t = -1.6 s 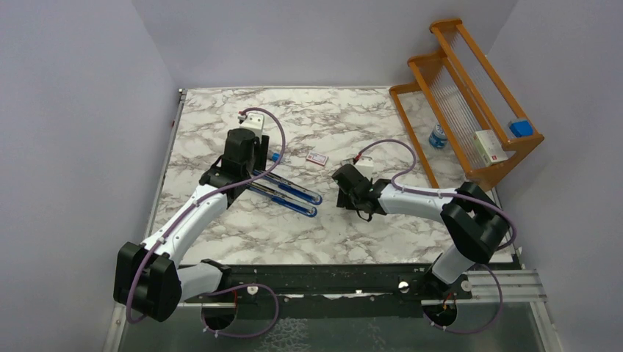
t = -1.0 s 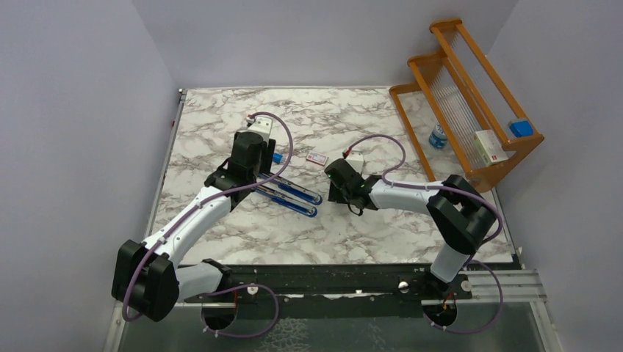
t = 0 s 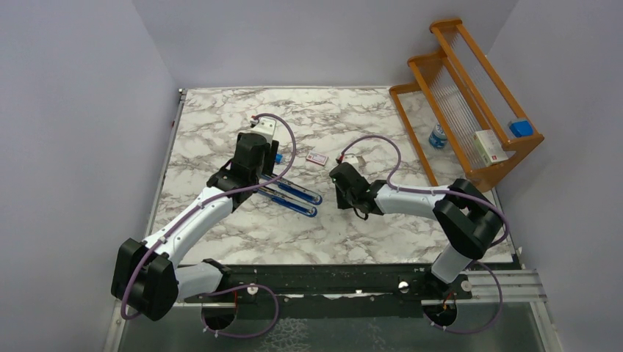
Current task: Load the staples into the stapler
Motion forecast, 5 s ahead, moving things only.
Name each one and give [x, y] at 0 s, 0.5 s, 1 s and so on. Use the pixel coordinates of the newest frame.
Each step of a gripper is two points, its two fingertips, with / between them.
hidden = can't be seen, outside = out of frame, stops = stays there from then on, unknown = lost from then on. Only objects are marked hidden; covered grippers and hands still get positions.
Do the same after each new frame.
robot's left gripper: [249, 152]/[267, 156] [253, 152]/[272, 156] [278, 120]/[301, 128] [308, 124]/[318, 148] [321, 140]/[322, 166] [333, 149]/[332, 169] [339, 155]/[338, 172] [340, 160]/[339, 167] [340, 161]/[340, 164] [355, 177]/[356, 180] [346, 193]/[346, 196]
robot's right gripper: [339, 199]/[342, 199] [339, 200]/[341, 199] [341, 167]/[343, 166] [336, 154]/[337, 152] [342, 163]/[342, 160] [341, 165]/[341, 161] [341, 165]/[341, 162] [341, 166]/[341, 163] [347, 177]/[347, 156] [397, 131]/[411, 126] [419, 142]/[434, 139]

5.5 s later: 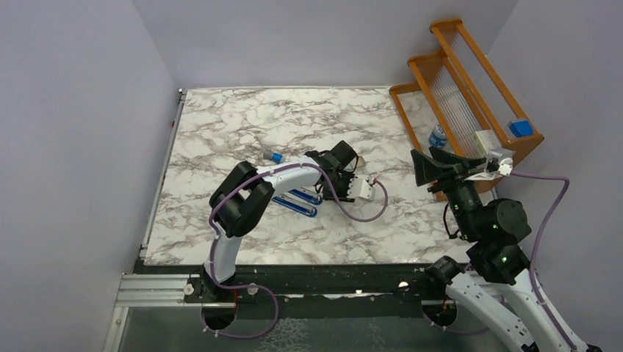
silver staple strip: hidden hidden [341, 194] [341, 194] [341, 194] [341, 194] [340, 194] [338, 191] [334, 183] [318, 182] hidden
robot's left gripper: [340, 195]/[339, 202] [342, 171]/[341, 190] [296, 143]/[310, 158] [290, 138]/[307, 152] stops
robot's right gripper: [413, 148]/[430, 145] [403, 150]/[423, 147] [339, 182]/[352, 169] [343, 192]/[347, 176] [346, 204]/[345, 189] [344, 201]/[344, 190] [340, 200]/[340, 192] [340, 197]/[340, 195] [334, 185]/[334, 183] [318, 181]/[319, 179] [317, 176]/[321, 171]

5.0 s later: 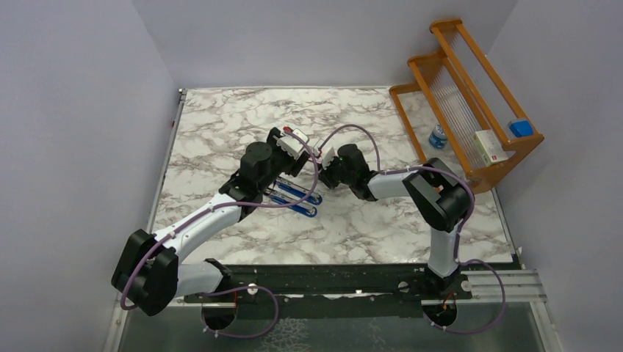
robot's left gripper: [288, 138]/[306, 152] [288, 138]/[305, 152] [288, 138]/[305, 152] [289, 138]/[306, 153] [289, 138]/[306, 153] [289, 138]/[306, 153] [289, 138]/[306, 153] [266, 128]/[291, 136] [253, 131]/[279, 134] [255, 138]/[279, 144] [254, 139]/[279, 145]
robot's right gripper: [317, 176]/[320, 171] [317, 180]/[324, 173] [318, 179]/[323, 173] [319, 177]/[320, 175] [319, 176]/[320, 174] [317, 176]/[320, 172] [317, 174]/[319, 173] [314, 156]/[315, 154] [326, 172]/[328, 170] stops

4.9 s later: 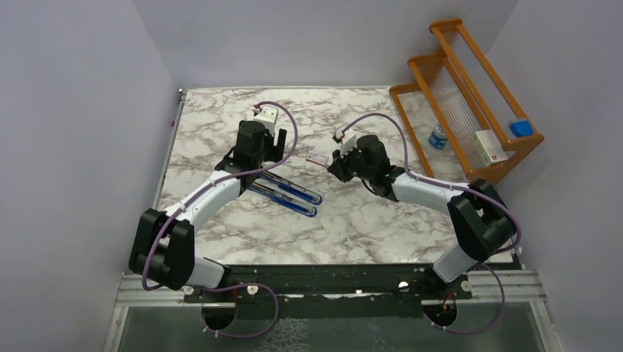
robot's right gripper: [328, 168]/[330, 167] [300, 185]/[301, 183] [298, 186]/[299, 184] [300, 188]/[301, 186] stops

